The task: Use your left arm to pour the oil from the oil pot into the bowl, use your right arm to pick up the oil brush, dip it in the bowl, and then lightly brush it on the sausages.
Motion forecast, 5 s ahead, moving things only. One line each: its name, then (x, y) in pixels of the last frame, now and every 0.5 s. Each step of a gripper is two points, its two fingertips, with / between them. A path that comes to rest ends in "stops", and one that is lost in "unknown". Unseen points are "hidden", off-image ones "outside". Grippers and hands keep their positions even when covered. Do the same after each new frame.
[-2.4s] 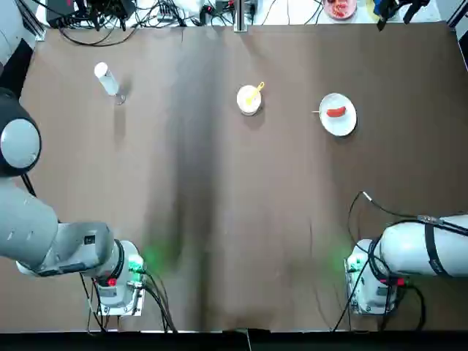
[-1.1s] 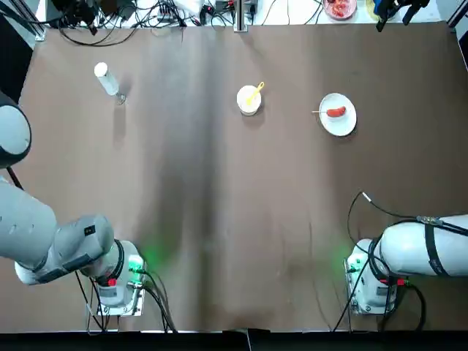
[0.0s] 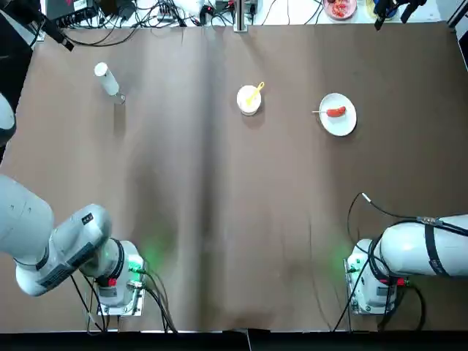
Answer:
clear oil bottle with white cap: (110, 83) (110, 83) (110, 83) (110, 83) (110, 83) (110, 83) (110, 82) (111, 82) (112, 81) (116, 74) (121, 68)
left gripper: (61, 39)/(71, 50) (71, 44)/(77, 58) (80, 48)/(83, 67) (89, 53)/(90, 76) (95, 60)/(96, 82) (101, 66)/(103, 87) (106, 68)/(110, 89) (109, 68)/(113, 88) (115, 70)/(117, 88) (120, 65)/(122, 80) (125, 60)/(128, 72)

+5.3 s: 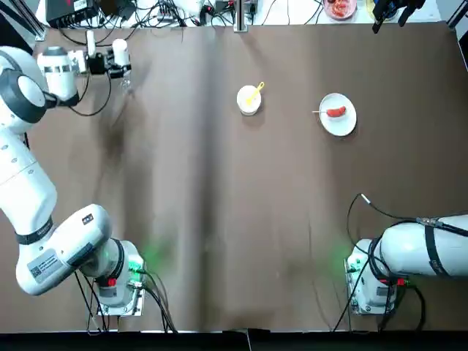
clear oil bottle with white cap: (123, 64) (147, 47) (168, 51) (188, 61) (204, 73) (220, 84) (234, 94) (235, 94) (228, 84) (209, 69) (188, 71)
left gripper: (127, 57)/(131, 67) (155, 43)/(156, 54) (173, 47)/(175, 61) (188, 56)/(193, 72) (204, 68)/(207, 84) (220, 79)/(221, 96) (233, 89)/(233, 107) (233, 89)/(233, 107) (227, 79)/(228, 96) (210, 64)/(213, 79) (190, 65)/(192, 80)

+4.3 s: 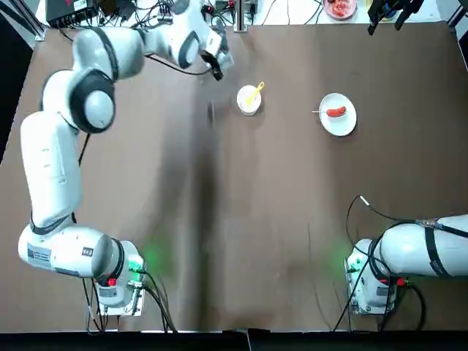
clear oil bottle with white cap: (216, 69) (195, 70) (174, 71) (149, 76) (123, 74) (105, 80) (105, 81) (103, 86) stops
left gripper: (216, 63)/(219, 79) (196, 65)/(199, 80) (178, 66)/(179, 80) (156, 72)/(155, 83) (131, 69)/(130, 81) (112, 73)/(114, 85) (110, 73)/(112, 86) (108, 77)/(111, 90) (99, 78)/(102, 94) (89, 79)/(91, 98) (82, 78)/(84, 100)
right gripper: (370, 34)/(397, 30) (370, 32)/(397, 27) (371, 32)/(398, 26) (364, 35)/(391, 29) (365, 32)/(391, 26) (367, 28)/(394, 23) (370, 27)/(397, 22) (370, 27)/(398, 22) (372, 27)/(400, 22) (374, 27)/(402, 23) (377, 27)/(404, 23)

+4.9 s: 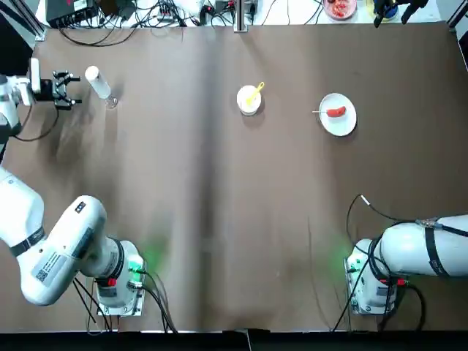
left gripper: (80, 79)/(81, 102) (94, 69)/(99, 87) (109, 59)/(116, 73) (122, 53)/(134, 62) (114, 48)/(132, 56) (94, 33)/(119, 39) (94, 26)/(120, 28) (92, 26)/(118, 28) (88, 26)/(113, 28) stops
right gripper: (377, 27)/(404, 23) (379, 24)/(406, 21) (381, 22)/(409, 18) (382, 19)/(410, 17) (381, 20)/(409, 19) (380, 23)/(407, 20) (380, 25)/(407, 22) (380, 25)/(408, 23) (383, 24)/(412, 24) (389, 23)/(418, 25) (374, 34)/(402, 32)

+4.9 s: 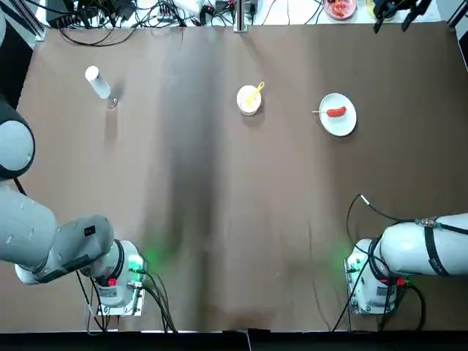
right gripper: (376, 33)/(404, 31) (364, 39)/(391, 36) (318, 60)/(340, 58) (278, 73)/(296, 74) (266, 69)/(278, 69) (263, 79)/(270, 80) (262, 84)/(267, 85) (258, 87)/(261, 88) (258, 87)/(261, 88) (258, 85)/(260, 86) (258, 76)/(260, 77)

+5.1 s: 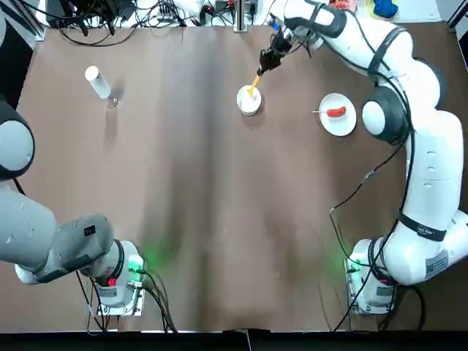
yellow oil brush: (253, 86) (288, 86) (322, 86) (337, 93) (343, 95) (351, 93) (342, 94) (329, 98) (337, 98) (351, 97) (342, 96)
red sausage on skewer: (334, 112) (334, 112) (334, 112) (334, 112) (334, 112) (334, 112) (334, 112) (333, 113) (334, 115) (340, 119) (345, 121)
left gripper: (85, 35)/(113, 35) (85, 35)/(113, 35) (85, 36)/(113, 36) (85, 36)/(112, 36) (85, 36)/(111, 36) (85, 36)/(111, 35) (84, 35)/(111, 35) (82, 34)/(108, 33) (80, 34)/(107, 32) (78, 34)/(106, 31) (75, 34)/(103, 31)
right gripper: (258, 74)/(260, 75) (292, 73)/(295, 73) (327, 71)/(329, 72) (342, 78)/(344, 79) (348, 79)/(351, 80) (355, 78)/(358, 79) (345, 79)/(347, 79) (331, 82)/(333, 83) (339, 82)/(342, 82) (353, 82)/(355, 83) (342, 81)/(345, 81)

